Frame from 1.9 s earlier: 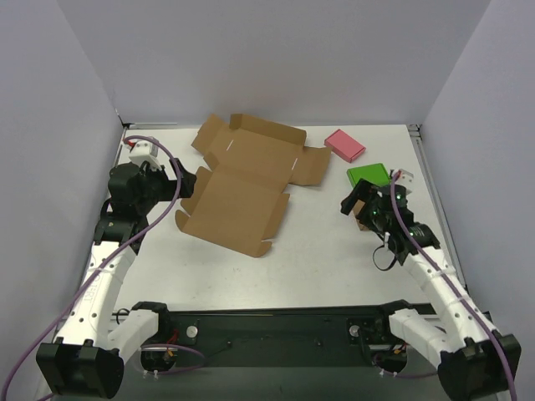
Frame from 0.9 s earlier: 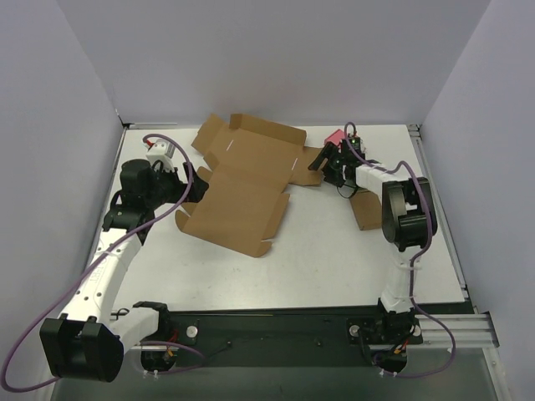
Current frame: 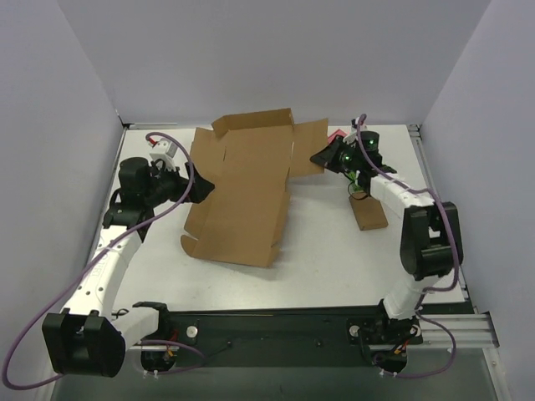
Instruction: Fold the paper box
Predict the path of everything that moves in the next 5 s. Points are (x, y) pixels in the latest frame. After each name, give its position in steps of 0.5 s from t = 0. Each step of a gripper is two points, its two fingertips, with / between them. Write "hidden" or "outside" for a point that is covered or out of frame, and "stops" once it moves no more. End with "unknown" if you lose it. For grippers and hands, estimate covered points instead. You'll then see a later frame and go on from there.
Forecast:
large brown cardboard box blank: (248, 185) (255, 180) (261, 175) (262, 176) (260, 181) (266, 188) (278, 217) (281, 230) (283, 240) (283, 245) (300, 240)
robot's left gripper: (191, 181)/(213, 184) (171, 172)/(191, 172) (169, 173)/(190, 173) (160, 166)/(182, 166) (167, 159)/(175, 161) (186, 164)/(186, 164) (205, 176)/(205, 176) (219, 184)/(219, 184) (223, 189)/(223, 189) (228, 196)/(228, 196) (225, 191)/(232, 202)
robot's right gripper: (312, 158)/(314, 159) (329, 154)/(331, 154) (336, 161)/(338, 160) (338, 167)/(339, 165) (338, 171)/(339, 169) (339, 171)/(345, 168) (361, 176)/(389, 180) (316, 171)/(324, 189) (311, 161)/(309, 184) (317, 161)/(313, 182) (313, 172)/(312, 178)

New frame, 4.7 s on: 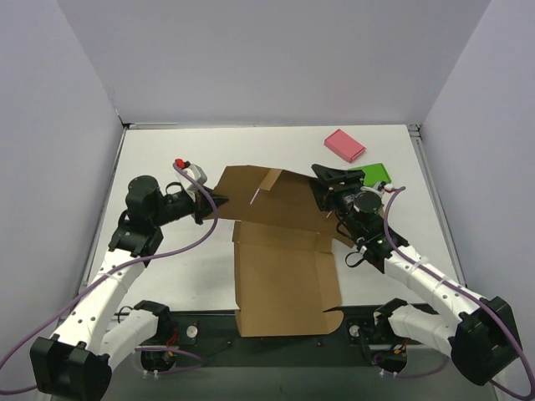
large brown cardboard box blank: (283, 246) (309, 237) (310, 236) (308, 239) (309, 240) (308, 241) (307, 241) (306, 242) (306, 243) stops
robot's left gripper: (228, 196)/(228, 196) (223, 188)/(234, 204) (222, 193)/(237, 205) (239, 234)/(254, 239) (237, 231)/(247, 232) (244, 230)/(251, 231) (257, 224)/(264, 225) (259, 224)/(267, 226) (240, 228)/(250, 229) (254, 221)/(263, 222) (260, 225)/(269, 226)
robot's right gripper: (315, 165)/(312, 180) (312, 176)/(311, 179) (300, 185)/(301, 187) (292, 186)/(293, 188) (294, 186)/(294, 188) stops

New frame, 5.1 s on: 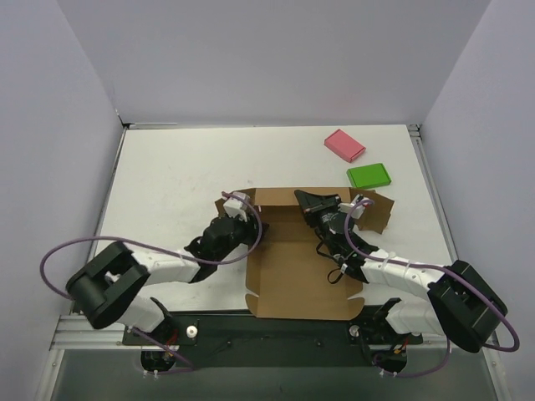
large brown cardboard box blank: (307, 247) (308, 247) (309, 248) (311, 248) (317, 248) (322, 249) (328, 248) (333, 244) stops
robot's left gripper: (258, 220)/(268, 223) (211, 196)/(228, 200) (204, 198)/(219, 195) (228, 214)/(242, 214) (244, 217)/(256, 221) (252, 215)/(263, 220) (256, 213)/(269, 221) (262, 218)/(274, 231) (264, 223)/(276, 238) (265, 225)/(278, 241) (265, 225)/(281, 244)

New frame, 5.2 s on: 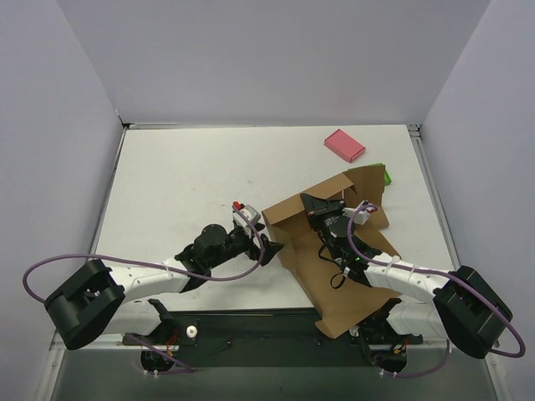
large brown cardboard box blank: (335, 246) (337, 244) (334, 245) (334, 244) (334, 243) (334, 242) (328, 245) (324, 246) (322, 246) (318, 246) (317, 245)
robot's left gripper: (265, 225)/(282, 243) (265, 224)/(287, 237) (262, 219)/(284, 231) (263, 214)/(284, 228) (267, 213)/(287, 228) (268, 212)/(290, 226) (265, 208)/(280, 217) (261, 202)/(279, 215) (262, 199)/(280, 216) (262, 197)/(274, 207) (260, 198)/(270, 206)

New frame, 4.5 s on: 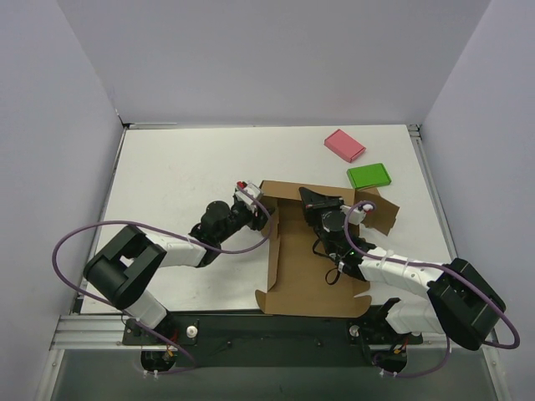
large brown cardboard box blank: (318, 246) (317, 246) (323, 239) (324, 239) (324, 238) (315, 248) (309, 254) (306, 258) (305, 263) stops
robot's left gripper: (263, 197)/(274, 208) (260, 198)/(271, 206) (259, 200)/(268, 206) (258, 200)/(267, 205) (260, 200)/(267, 204) (263, 199)/(269, 203) (263, 200)/(268, 203) (264, 203)/(267, 205) (264, 206)/(268, 210) (261, 210)/(274, 221) (262, 211)/(275, 222)
robot's right gripper: (300, 189)/(300, 191) (297, 190)/(297, 192) (283, 230)/(295, 238) (282, 253)/(287, 254) (287, 253)/(291, 255) (288, 252)/(308, 258) (304, 223)/(323, 237) (306, 211)/(320, 226) (313, 208)/(318, 216) stops

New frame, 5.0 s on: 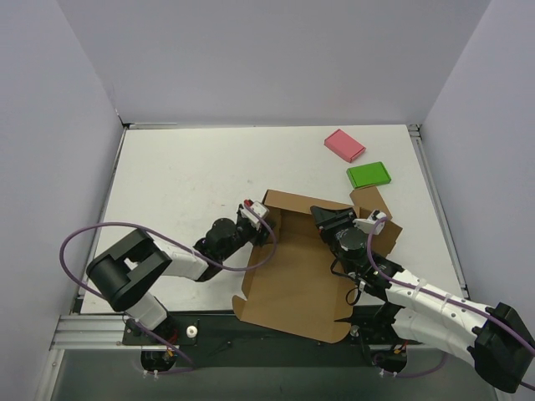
large brown cardboard box blank: (305, 263) (304, 261) (303, 257) (303, 252) (301, 249) (284, 256) (274, 260) (271, 261) stops
robot's left gripper: (263, 211)/(275, 222) (265, 210)/(269, 213) (264, 205)/(267, 207) (264, 202)/(267, 204) (257, 205)/(260, 206) (245, 209)/(248, 210) (237, 214)/(241, 215) (236, 215)/(240, 216) (232, 214)/(236, 216) (234, 211)/(238, 211) (233, 208)/(237, 209)
robot's right gripper: (313, 207)/(316, 213) (313, 207)/(316, 212) (313, 207)/(315, 210) (314, 206)/(315, 210) (315, 206)/(330, 219) (352, 217)/(382, 226) (348, 233)/(381, 238) (350, 240)/(359, 240) stops

